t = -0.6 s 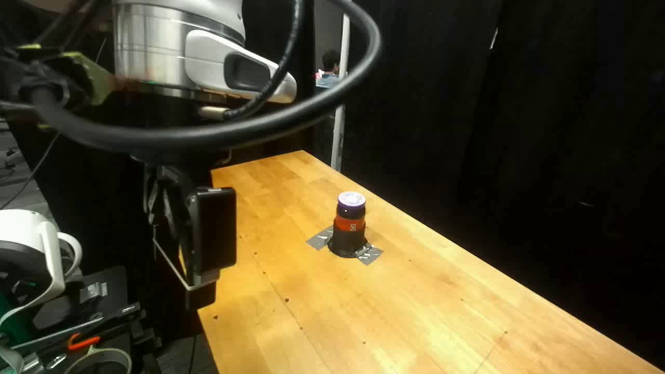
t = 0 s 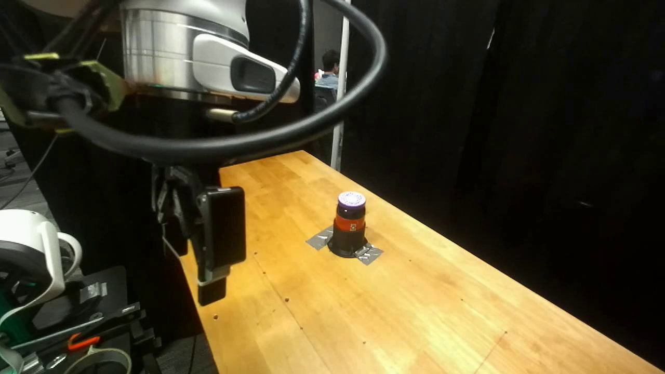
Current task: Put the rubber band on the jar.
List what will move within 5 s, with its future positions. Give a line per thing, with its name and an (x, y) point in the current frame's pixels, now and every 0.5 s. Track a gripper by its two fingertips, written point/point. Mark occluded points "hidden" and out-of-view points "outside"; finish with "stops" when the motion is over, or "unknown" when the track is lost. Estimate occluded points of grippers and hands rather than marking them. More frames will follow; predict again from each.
thin tan rubber band: (193, 261) (255, 227) (317, 193) (354, 186) (366, 195) (366, 198) (359, 199) (352, 200) (346, 204) (337, 209) (336, 213)
gripper: (210, 300)/(176, 258) (290, 258)/(256, 228) (338, 207)/(316, 181) (367, 200)/(344, 180) (381, 210)/(357, 192) (378, 211)/(352, 194) (369, 214)/(344, 197) (364, 216)/(338, 198) (358, 220)/(330, 203) (350, 225)/(322, 209) (342, 228)/(319, 217)

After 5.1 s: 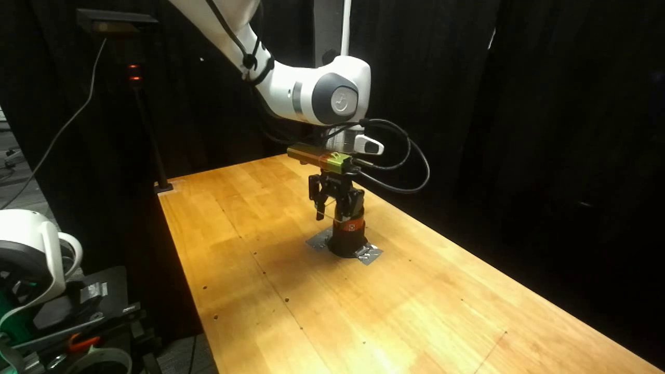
thin tan rubber band: (336, 213) (337, 216) (339, 219) (338, 220) (339, 218) (333, 220) (336, 217) (340, 215) (343, 213) (347, 213) (349, 213)
gripper: (341, 228)/(320, 219) (326, 233)/(320, 230) (321, 239)/(315, 236) (321, 239)/(316, 235) (319, 233)/(314, 228) (310, 231)/(305, 226) (317, 220)/(314, 215) (327, 212)/(323, 207) (321, 212)/(319, 208) (321, 217)/(319, 212) (343, 218)/(329, 200)

